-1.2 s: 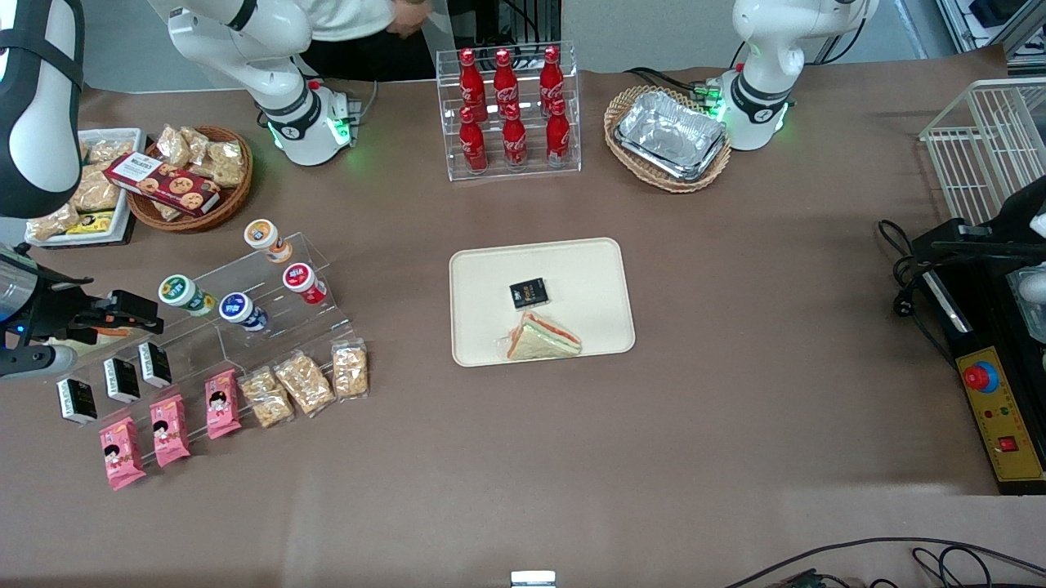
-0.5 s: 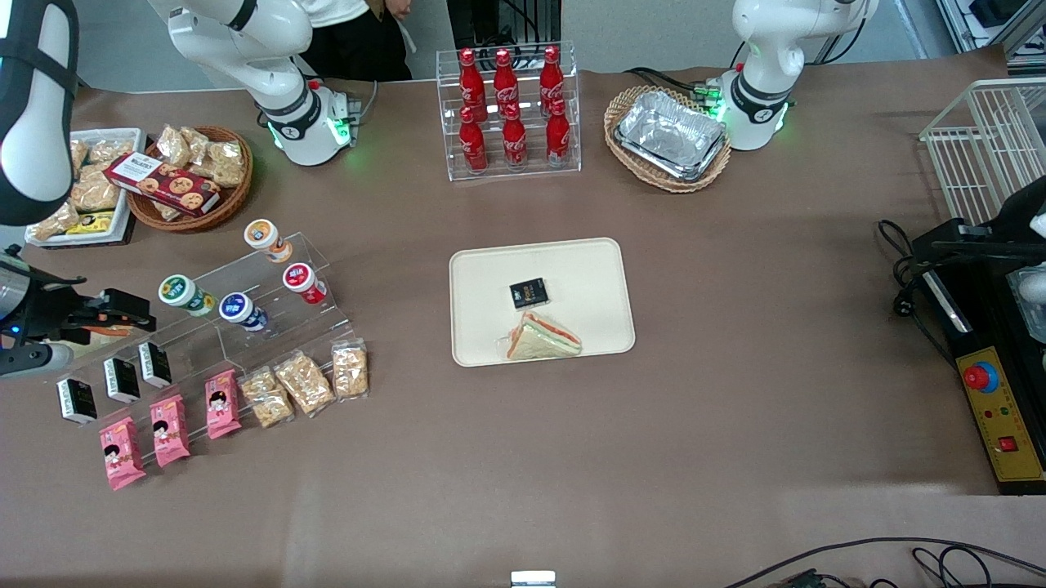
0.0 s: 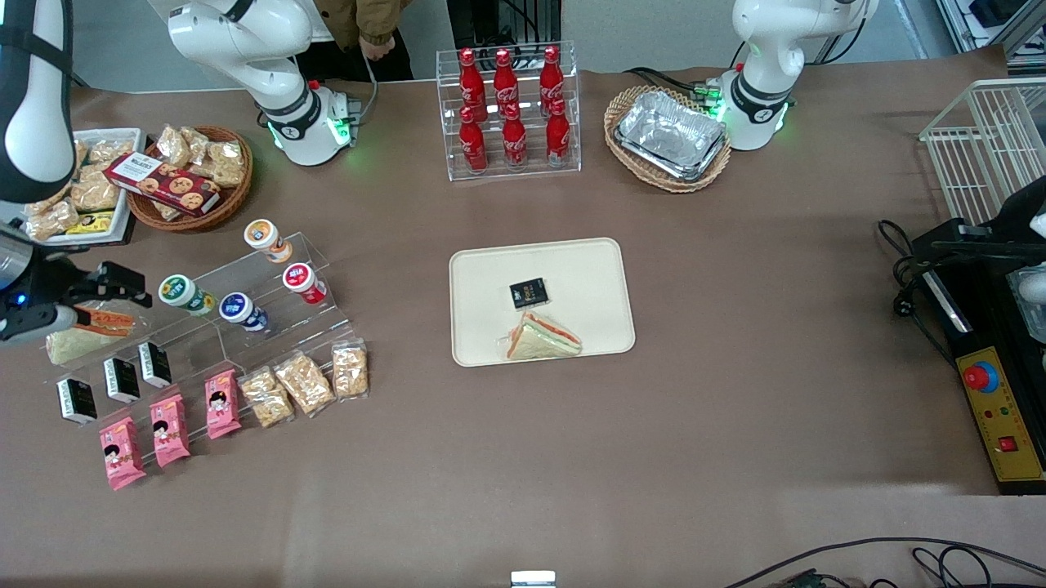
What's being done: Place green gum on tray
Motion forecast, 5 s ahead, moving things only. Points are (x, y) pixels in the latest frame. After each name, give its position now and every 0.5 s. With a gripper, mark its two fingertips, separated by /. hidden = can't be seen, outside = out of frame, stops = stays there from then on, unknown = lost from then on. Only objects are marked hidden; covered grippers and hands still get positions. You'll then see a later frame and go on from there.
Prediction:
green-lidded gum bottle: (185, 294) (185, 294) (185, 294) (185, 294) (186, 295) (186, 293) (180, 287) (174, 280) (230, 264) (333, 252) (415, 257)
black robot gripper: (150, 301)/(144, 279) (171, 281)/(166, 260) (185, 282)/(181, 261) (198, 284)/(194, 263) (203, 290)/(202, 268) (194, 293)/(199, 272) (189, 285)/(192, 265) (183, 277)/(185, 257) (240, 262)/(244, 243) (339, 256)/(350, 238) (418, 266)/(435, 250)

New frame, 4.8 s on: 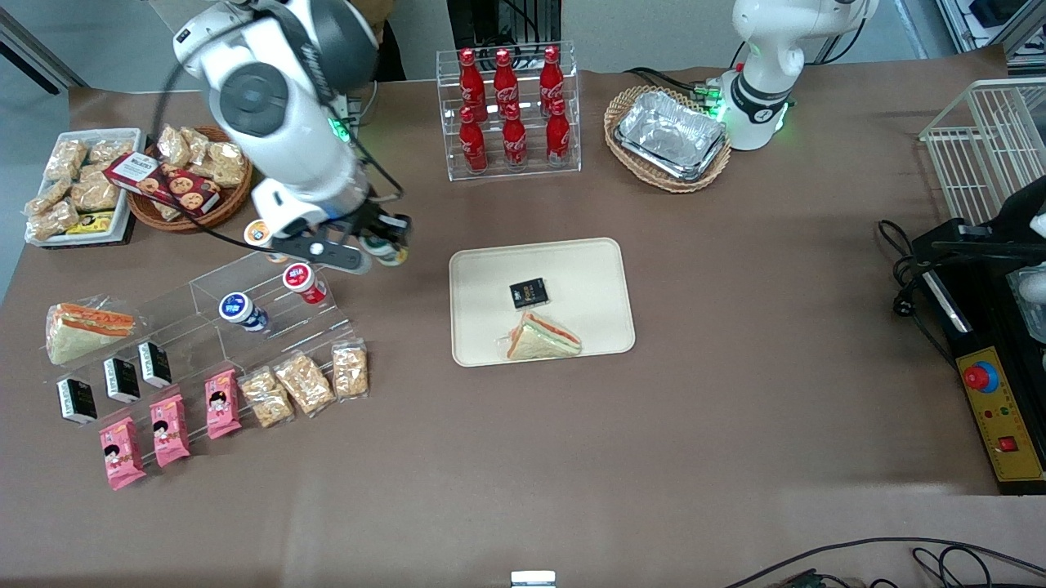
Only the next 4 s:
green-lidded gum bottle: (386, 250) (450, 266) (470, 279) (478, 281) stops
black robot gripper: (389, 260)/(405, 242) (453, 273)/(471, 260) (470, 285)/(488, 272) (478, 287)/(495, 274) (476, 290)/(499, 278) (471, 293)/(501, 283) (412, 290)/(437, 277) (329, 283)/(343, 266) (253, 278)/(257, 256)

